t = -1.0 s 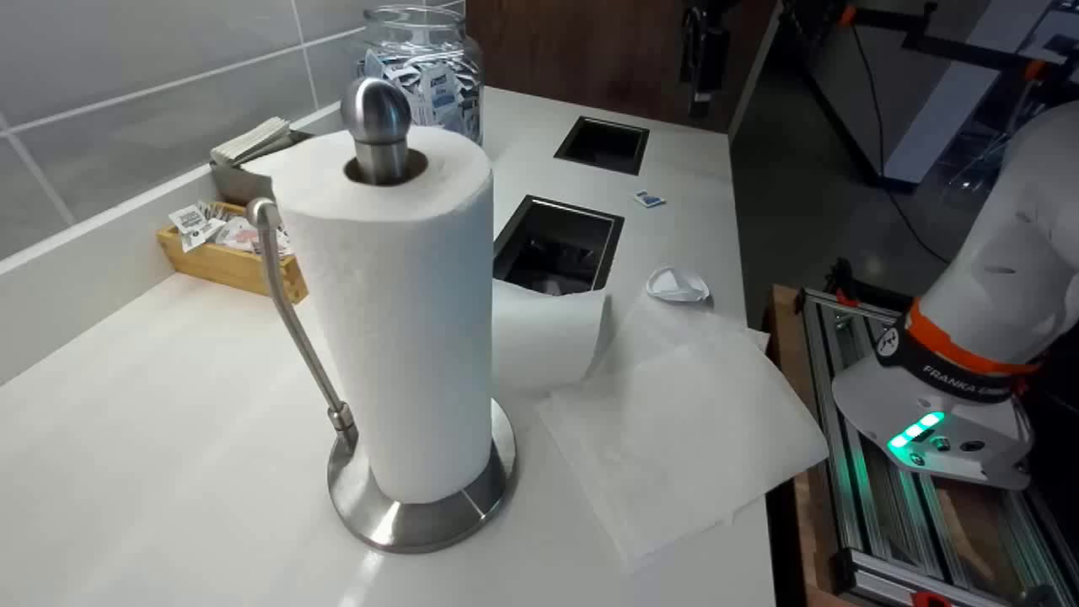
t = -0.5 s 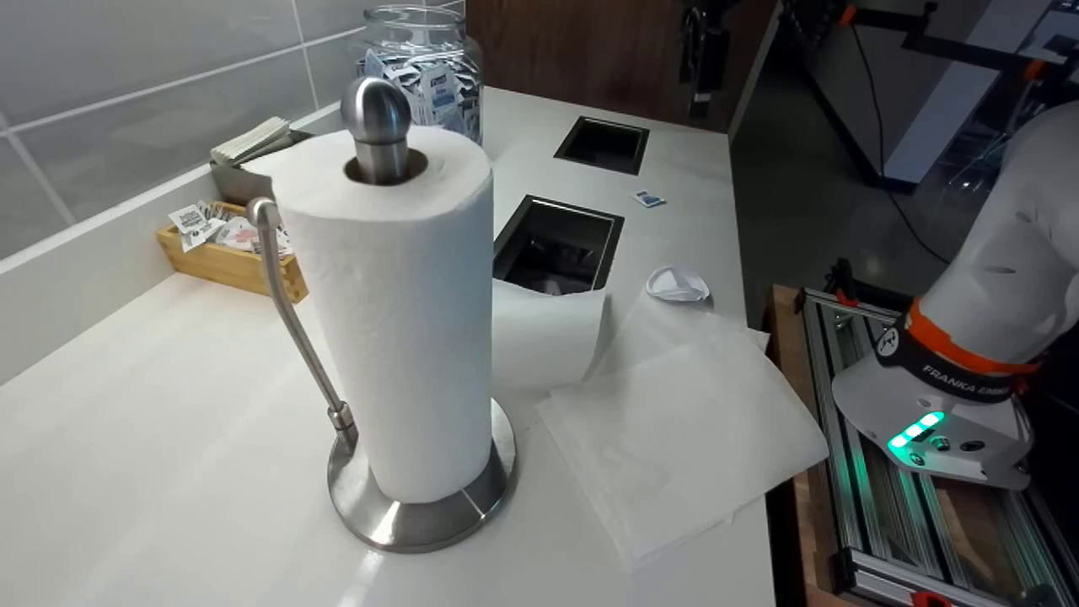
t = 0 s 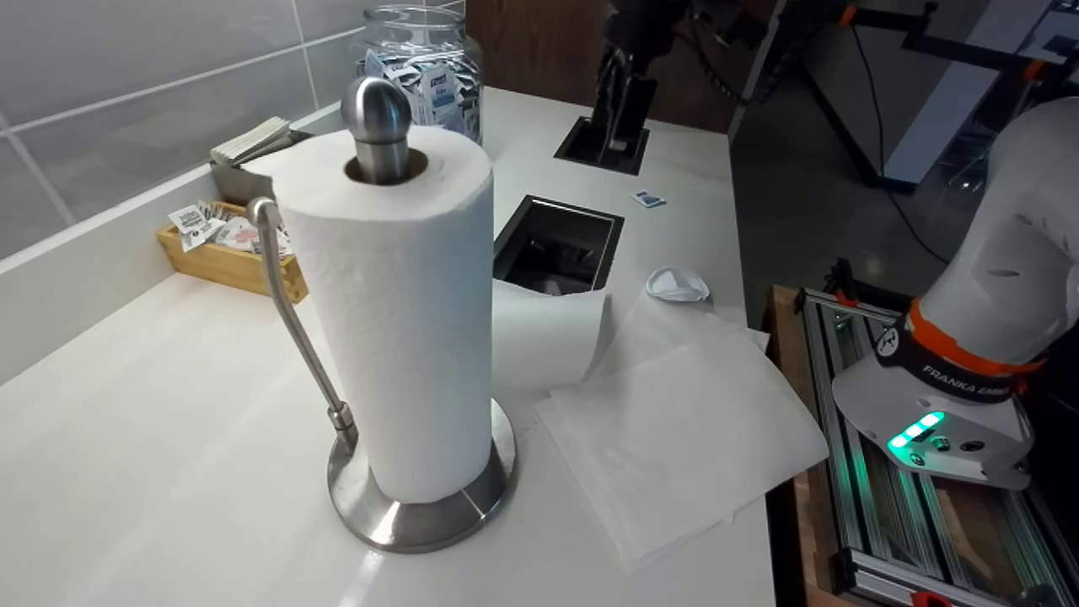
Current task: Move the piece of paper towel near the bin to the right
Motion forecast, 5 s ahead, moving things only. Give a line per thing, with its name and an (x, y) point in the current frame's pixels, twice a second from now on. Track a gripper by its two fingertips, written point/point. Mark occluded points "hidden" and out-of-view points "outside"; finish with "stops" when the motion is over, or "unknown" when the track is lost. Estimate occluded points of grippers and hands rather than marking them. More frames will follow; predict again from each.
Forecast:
white paper towel sheet: (543, 334) (543, 334) (543, 334) (539, 331) (534, 314) (536, 299) (544, 290) (552, 279) (566, 246) (599, 194) (605, 170)
gripper: (597, 129)/(608, 164) (528, 234)/(548, 269) (520, 288)/(541, 322) (513, 311)/(524, 329) (529, 307)/(529, 308) (534, 295)/(535, 296) (541, 286)/(541, 287) (561, 279)/(561, 279) (581, 243)/(581, 244) (605, 182)/(605, 183) (613, 158)/(613, 158)

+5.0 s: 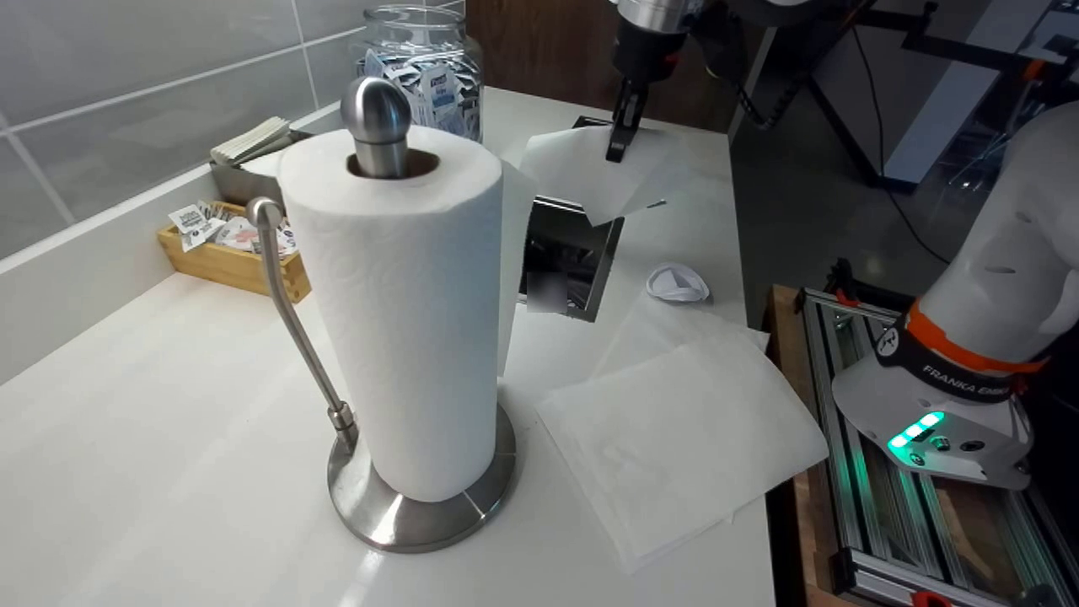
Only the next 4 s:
white paper towel sheet: (605, 170) (621, 138) (629, 101) (612, 111) (600, 126) (588, 142) (577, 158) (575, 164) (573, 169)
gripper: (613, 158)/(613, 158) (631, 127)/(631, 128) (635, 95)/(635, 95) (618, 104)/(618, 104) (597, 122)/(597, 123) (585, 134)/(581, 145) (586, 129)/(577, 156) (582, 127)/(573, 155) (574, 118)/(562, 141)

